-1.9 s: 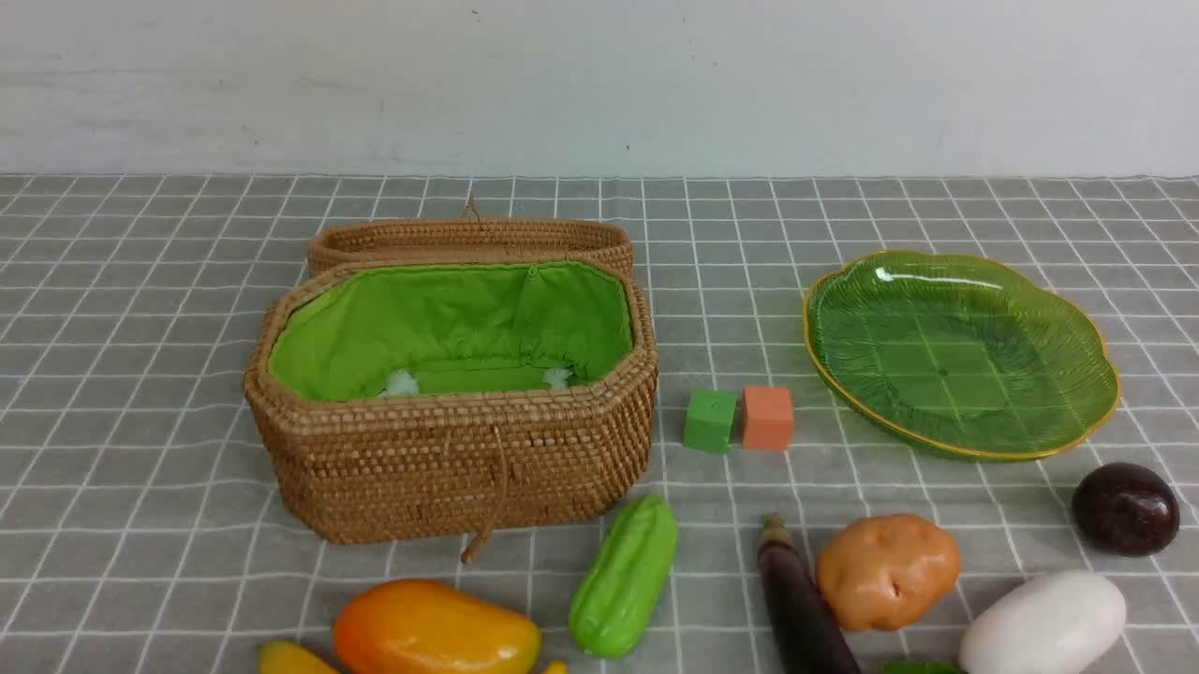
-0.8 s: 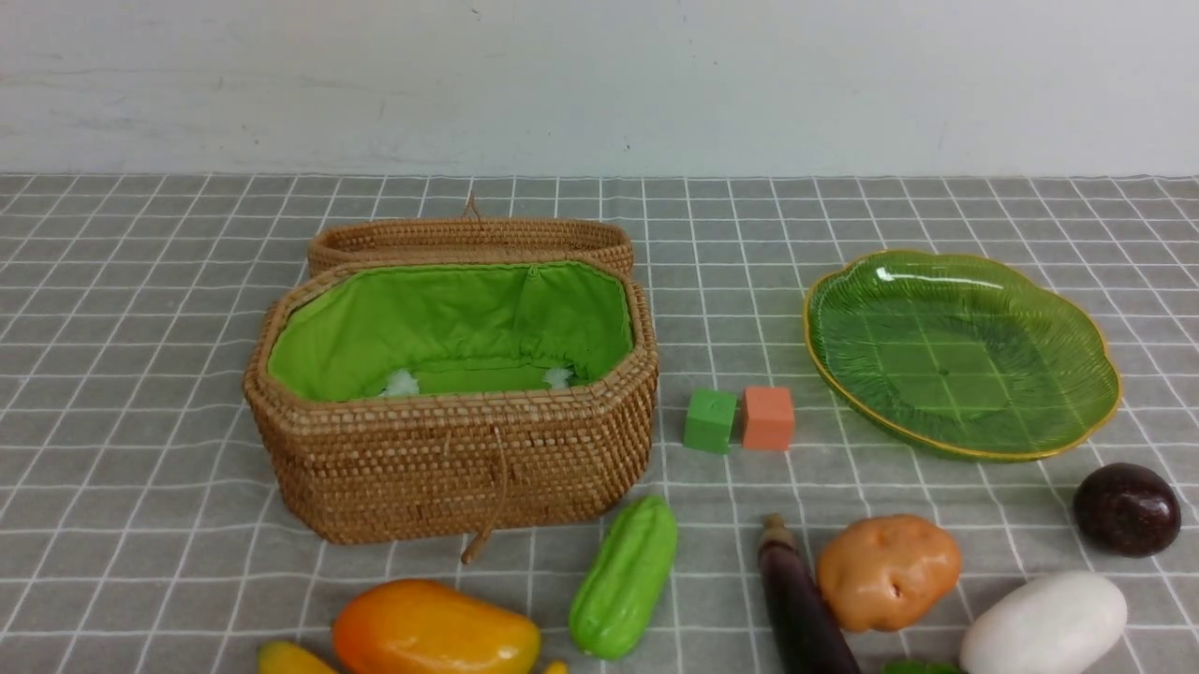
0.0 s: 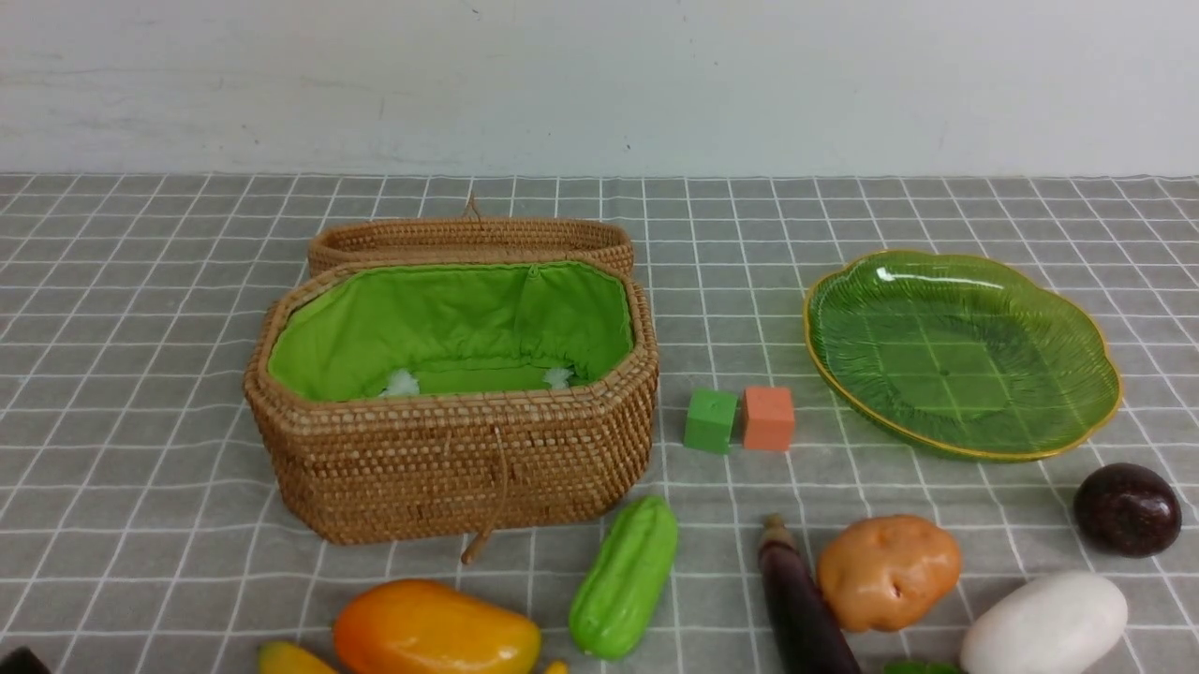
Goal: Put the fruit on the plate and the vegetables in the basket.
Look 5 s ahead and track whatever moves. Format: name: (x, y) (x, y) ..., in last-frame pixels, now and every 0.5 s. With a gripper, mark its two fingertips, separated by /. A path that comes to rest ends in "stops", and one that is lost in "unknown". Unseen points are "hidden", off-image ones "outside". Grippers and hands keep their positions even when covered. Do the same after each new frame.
orange mango: (437, 631) (437, 631) (437, 631) (437, 631) (437, 631) (435, 631) (426, 632) (463, 601) (709, 392) (888, 231) (949, 282)
robot's left gripper: outside outside outside (259, 537)/(337, 573) (423, 569)/outside (453, 573)/outside (445, 591)/outside (425, 549)/(433, 652) (688, 359)/(738, 452) (869, 165)/(954, 162) (921, 278)/(1006, 283)

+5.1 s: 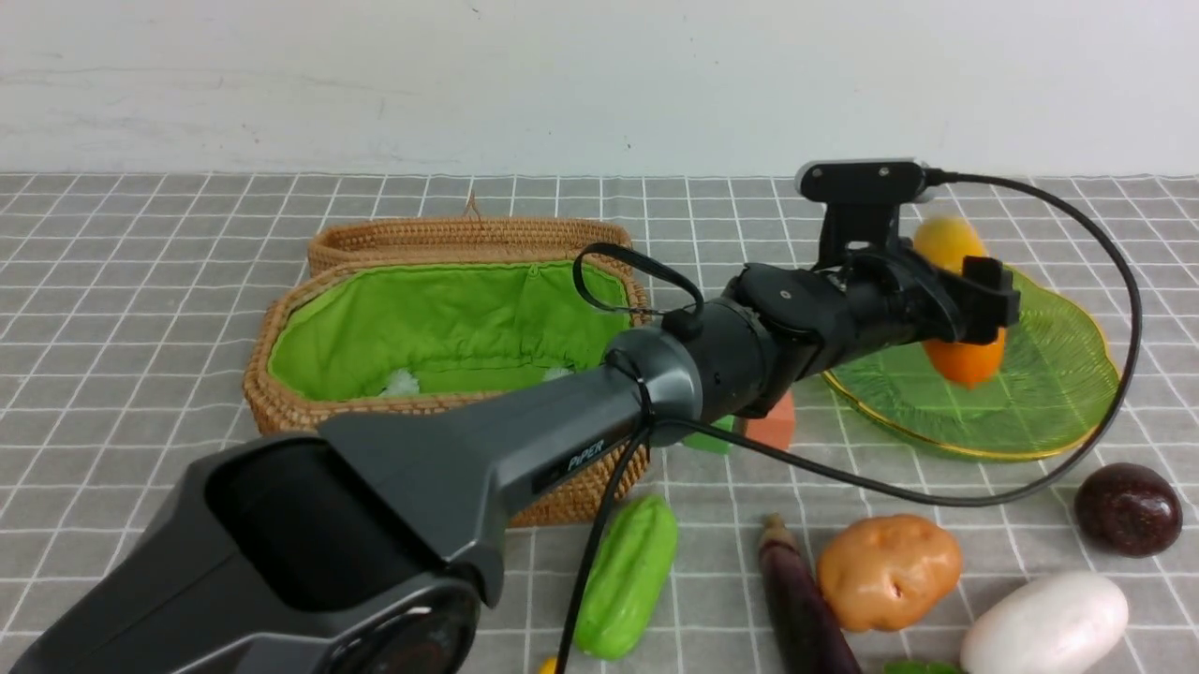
orange mango: (957, 301) (960, 327) (976, 322) (969, 350) (976, 320) (977, 320) (979, 319) (980, 318) (980, 310) (980, 301) (980, 300)
yellow banana: (369, 672) (369, 672) (369, 672) (369, 672) (440, 668) (622, 529) (804, 390) (985, 251) (958, 296) (931, 341) (926, 350)
robot's left gripper: (917, 276)/(1011, 282) (991, 270)/(1062, 291) (711, 259)/(711, 259) (380, 519)/(419, 606) outside outside (880, 228)/(928, 259) (989, 200)/(1039, 201) (954, 255)/(1038, 246) (1115, 152)/(1197, 175) (766, 167)/(778, 174)

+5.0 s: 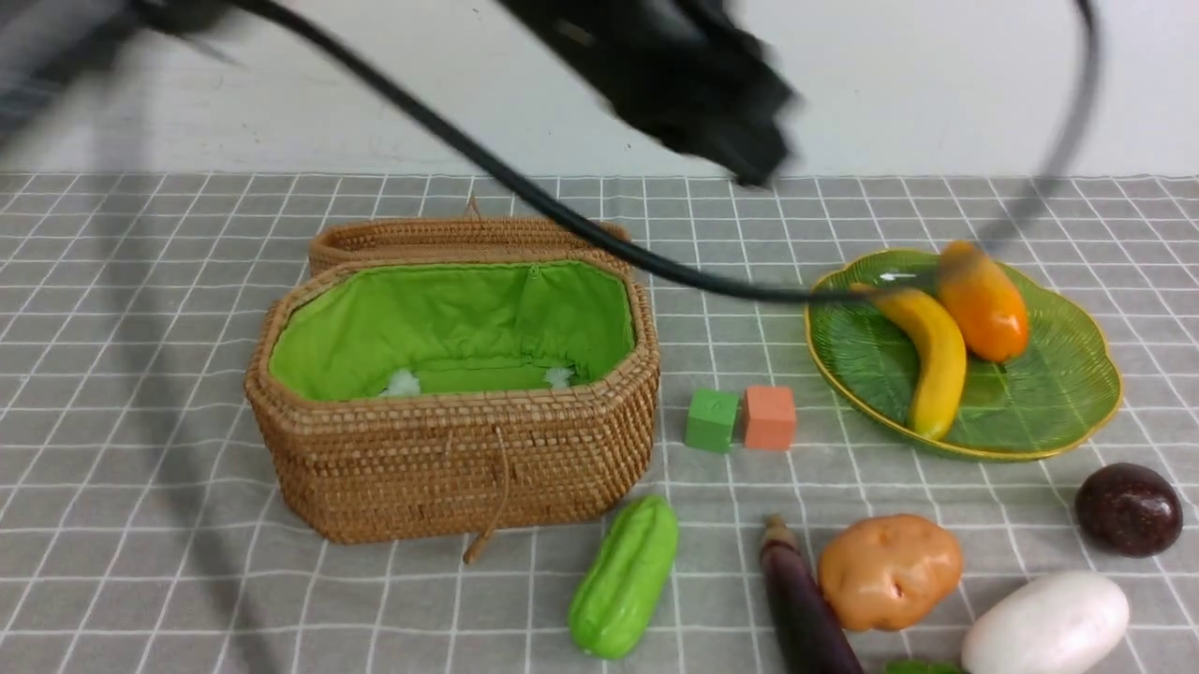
green cucumber: (624, 575) (624, 575) (585, 478) (537, 358) (489, 238) (497, 356) (528, 373) stops
robot's left gripper: (766, 167)/(778, 174) (600, 413)/(700, 458) (585, 572)/(654, 599) (575, 421)/(643, 455) (447, 222)/(512, 261) (469, 320)/(520, 360) (407, 269)/(498, 323) outside outside (64, 610)/(64, 610) (32, 545)/(32, 545)

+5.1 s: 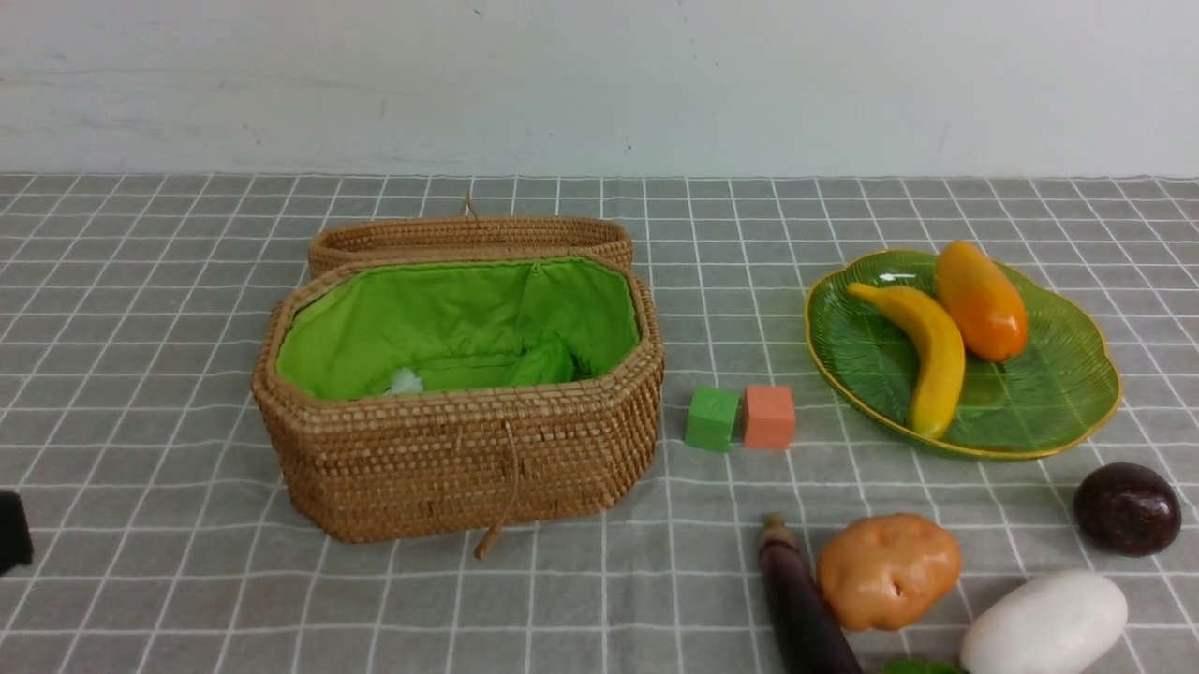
white radish with green leaves: (1036, 631) (1036, 631) (1036, 631) (1036, 631) (1036, 631) (1036, 631) (1036, 631) (1036, 631) (1036, 631) (1011, 612) (822, 468)
robot's left gripper: (13, 520)/(13, 520) outside outside outside outside outside stops
robot's right gripper: outside outside outside outside outside outside outside outside (1149, 422)/outside (1012, 567)/(1108, 643) (1045, 451)/(1115, 499)

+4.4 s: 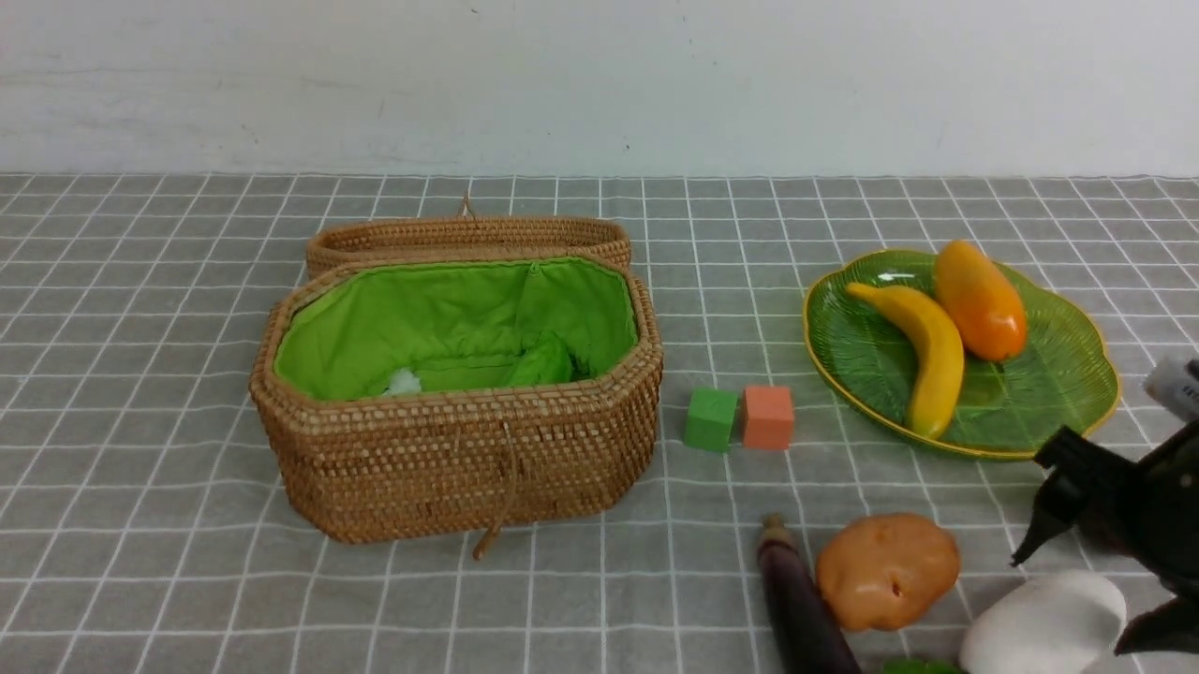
white radish with green leaves: (1036, 631) (847, 487) (659, 343) (499, 246) (457, 335) (440, 371) stops
brown potato: (888, 571) (888, 571) (888, 571) (888, 571) (888, 571) (888, 571) (891, 564) (897, 553) (903, 541) (708, 268) (631, 253)
robot's right gripper: (1021, 543)/(1124, 624) (1038, 496)/(1110, 544) (740, 23)/(805, 45) (439, 200)/(500, 196) (609, 173)/(684, 170) (891, 437)/(995, 470) (854, 521)/(923, 599) (856, 513)/(923, 565) (867, 502)/(943, 526) (721, 215)/(787, 232) (475, 229)/(541, 229)

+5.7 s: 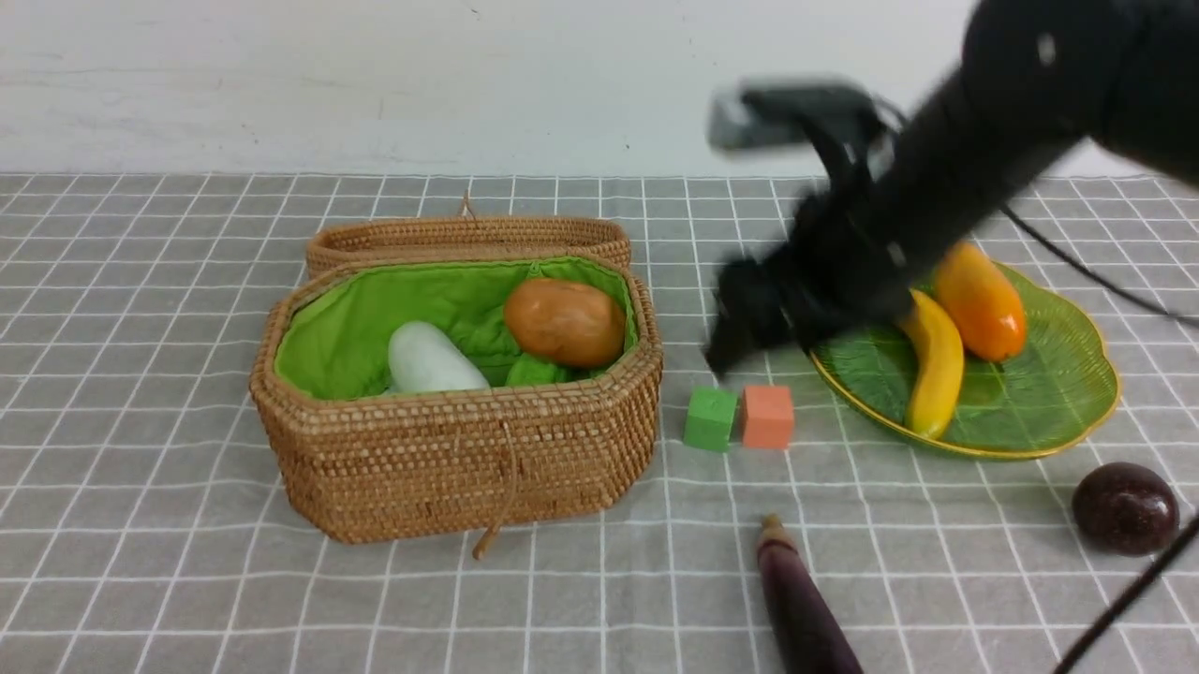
purple eggplant: (804, 610) (818, 609) (744, 417) (503, 357) (398, 338) (383, 347) (375, 352) stops
dark purple round fruit: (1126, 509) (1126, 509) (1126, 509) (1126, 509) (1126, 509) (1126, 509) (1131, 502) (1138, 448) (1105, 297) (1030, 360) (1034, 397)
robot's right gripper: (706, 355)/(784, 334) (786, 661)/(841, 646) (686, 300)/(736, 302) (362, 230)/(414, 210) (579, 168)/(650, 147) (1170, 289)/outside (1086, 455)/(1183, 506) (1107, 432)/(1195, 472) (1035, 288)/(1117, 309) (975, 339)/(1065, 361) (1057, 359)/(1104, 370)

